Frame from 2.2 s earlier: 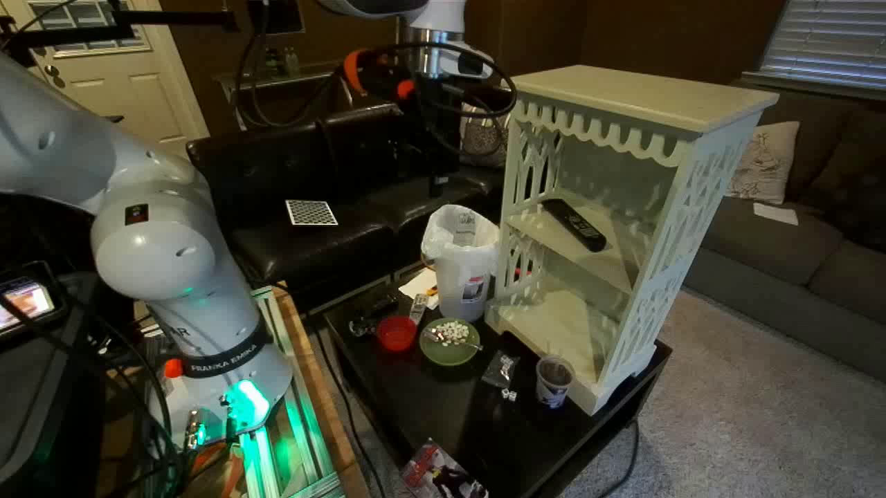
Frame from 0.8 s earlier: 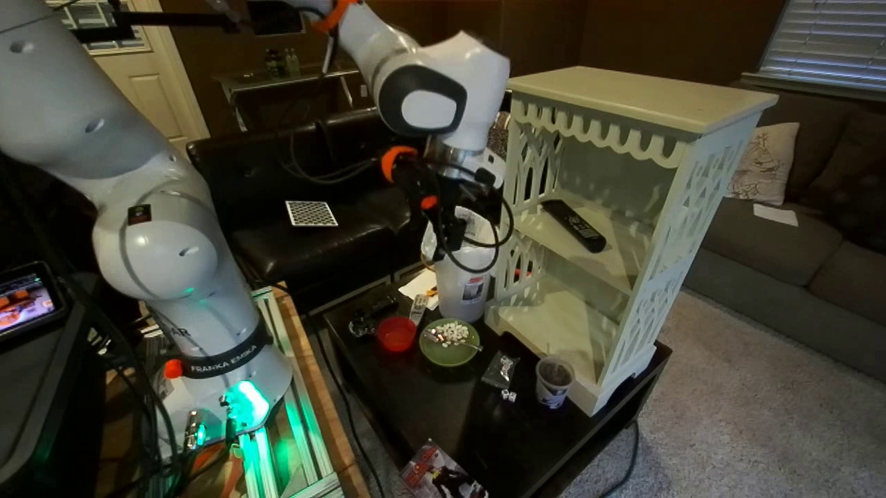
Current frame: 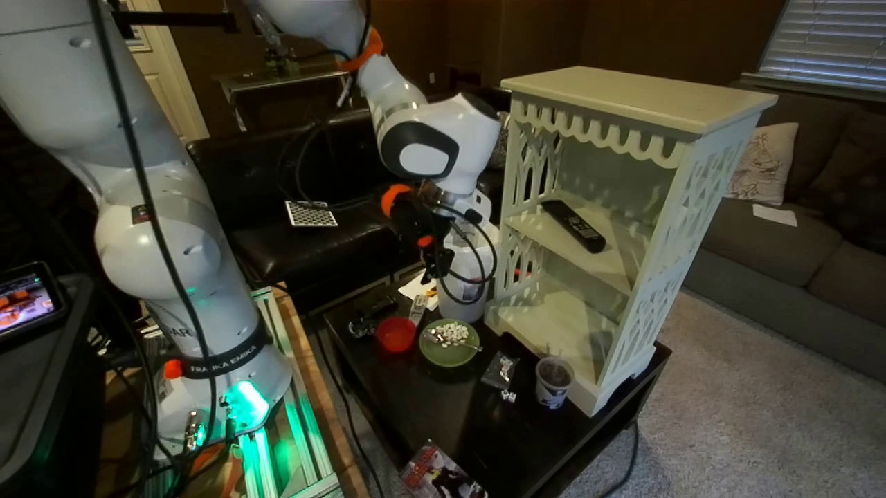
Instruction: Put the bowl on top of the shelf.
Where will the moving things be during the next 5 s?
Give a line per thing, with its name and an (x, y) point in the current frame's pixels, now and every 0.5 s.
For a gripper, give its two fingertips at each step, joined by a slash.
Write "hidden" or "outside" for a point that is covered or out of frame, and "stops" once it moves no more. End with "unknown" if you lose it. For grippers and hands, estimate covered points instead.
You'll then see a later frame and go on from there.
gripper: (427, 282)/(406, 253) (398, 322)/(378, 293) (398, 326)/(378, 298) (390, 343)/(371, 318) (403, 345)/(384, 322) (426, 345)/(408, 323) (410, 363)/(395, 339) (411, 351)/(399, 336) (402, 343)/(400, 341) (407, 339)/(407, 338) (415, 322)/(415, 322)

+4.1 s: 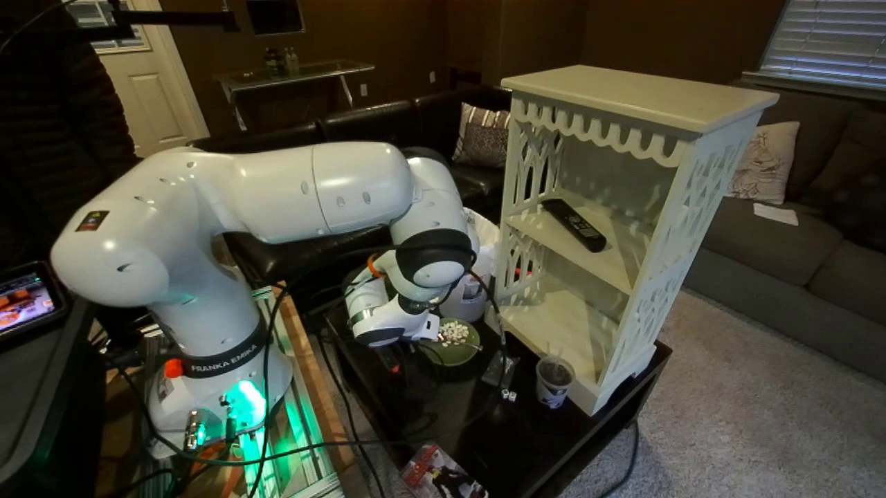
red plastic bowl: hidden hidden hidden (418, 299) (437, 279) (454, 262) (490, 243) (527, 218) (551, 214) (565, 173) (569, 100)
gripper: (400, 344)/(400, 343) (411, 332)/(411, 331) (416, 321)/(416, 320) (422, 317)/(422, 316) (439, 291)/(439, 291) (449, 277)/(449, 276) (482, 264)/(482, 263) (515, 225)/(515, 224) (538, 228)/(539, 227) (542, 202)/(543, 201) (548, 109)/(548, 108)

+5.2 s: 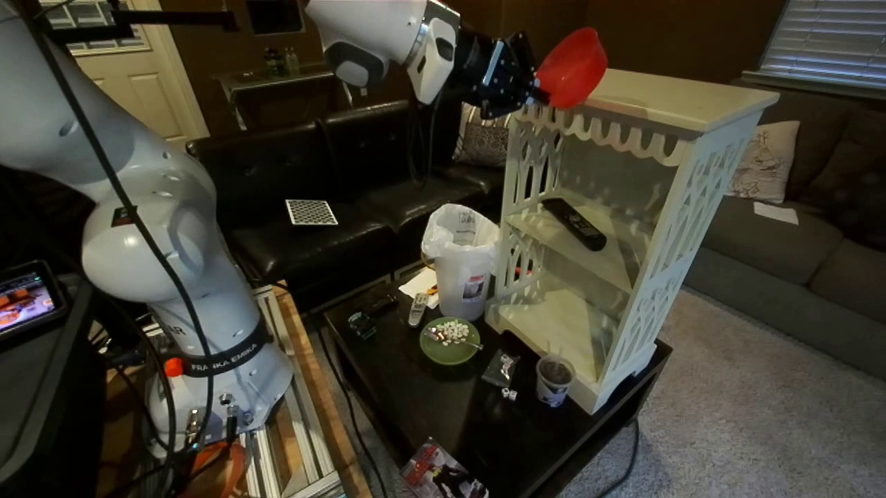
red plastic bowl: (570, 69) (593, 36) (616, 3) (596, 11) (577, 17) hidden hidden (484, 40) (508, 38) (522, 24) (541, 39)
gripper: (548, 100)/(549, 98) (569, 56)/(570, 54) (587, 32)/(588, 30) (559, 49)/(560, 47) (557, 6)/(558, 4) outside outside (458, 58)/(458, 57) (500, 52)/(500, 51) (501, 41)/(502, 40) (519, 57)/(520, 56)

